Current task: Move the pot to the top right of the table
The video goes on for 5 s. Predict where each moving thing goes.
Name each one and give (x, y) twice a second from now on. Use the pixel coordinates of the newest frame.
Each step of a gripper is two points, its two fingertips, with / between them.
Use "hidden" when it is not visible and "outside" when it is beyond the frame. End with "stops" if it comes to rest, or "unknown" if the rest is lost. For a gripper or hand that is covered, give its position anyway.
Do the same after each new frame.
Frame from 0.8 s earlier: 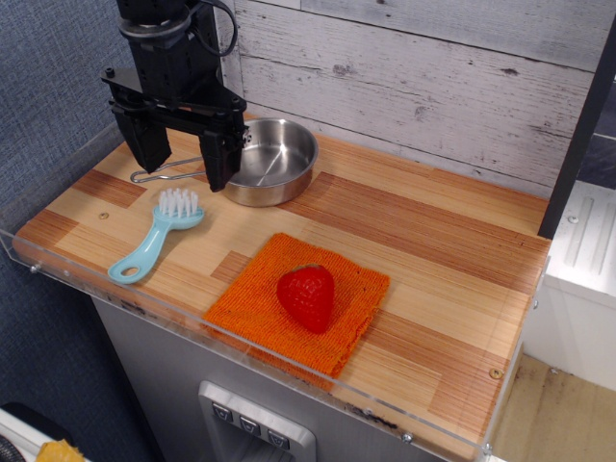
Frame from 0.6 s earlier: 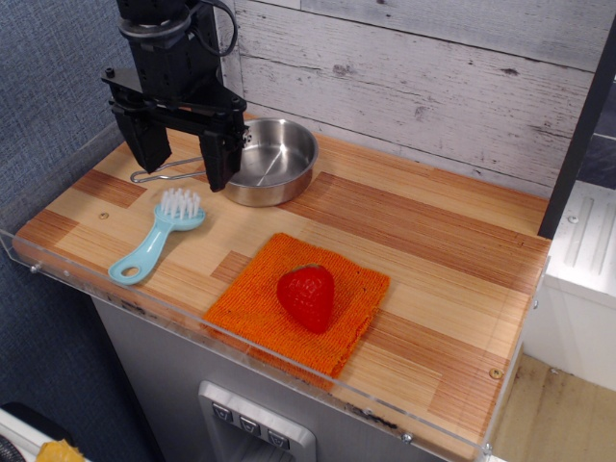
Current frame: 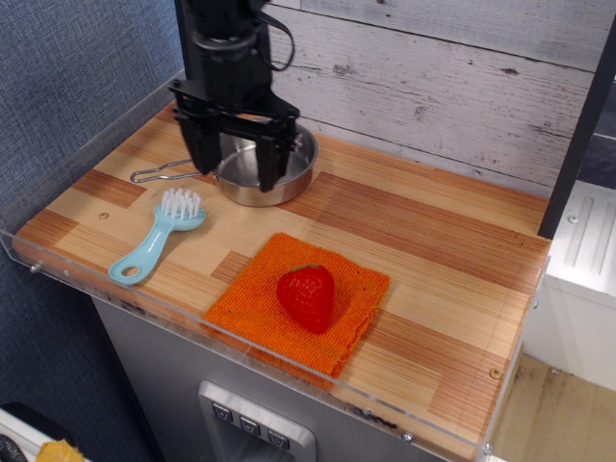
small steel pot with wire handle: (256, 163) (250, 163) (218, 167) (186, 171) (154, 174) (122, 137) (212, 149) (333, 173) (413, 204) (423, 209) (422, 204)
black robot gripper: (207, 171)/(268, 189) (248, 162)/(303, 181) (232, 167)/(274, 182) (215, 172)/(244, 184) (199, 177)/(215, 185) (166, 137)/(179, 144) (256, 154)/(270, 161) (378, 185)/(392, 193) (457, 223)/(470, 231) (458, 238)/(470, 248) (451, 242)/(465, 253)

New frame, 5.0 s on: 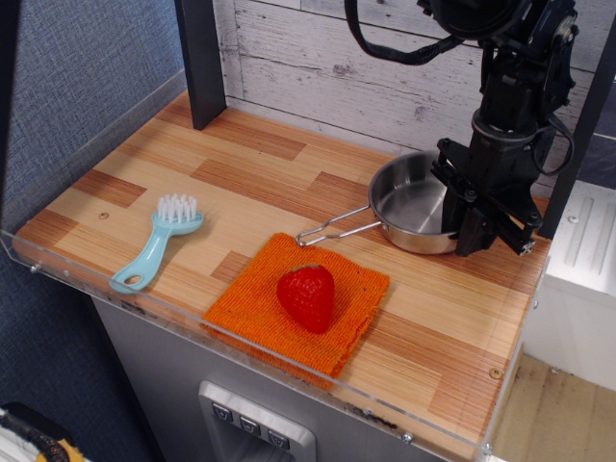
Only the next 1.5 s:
black robot gripper: (451, 242)/(465, 253) (402, 193)/(447, 226) (221, 120)/(280, 142) (173, 118)/(228, 140)

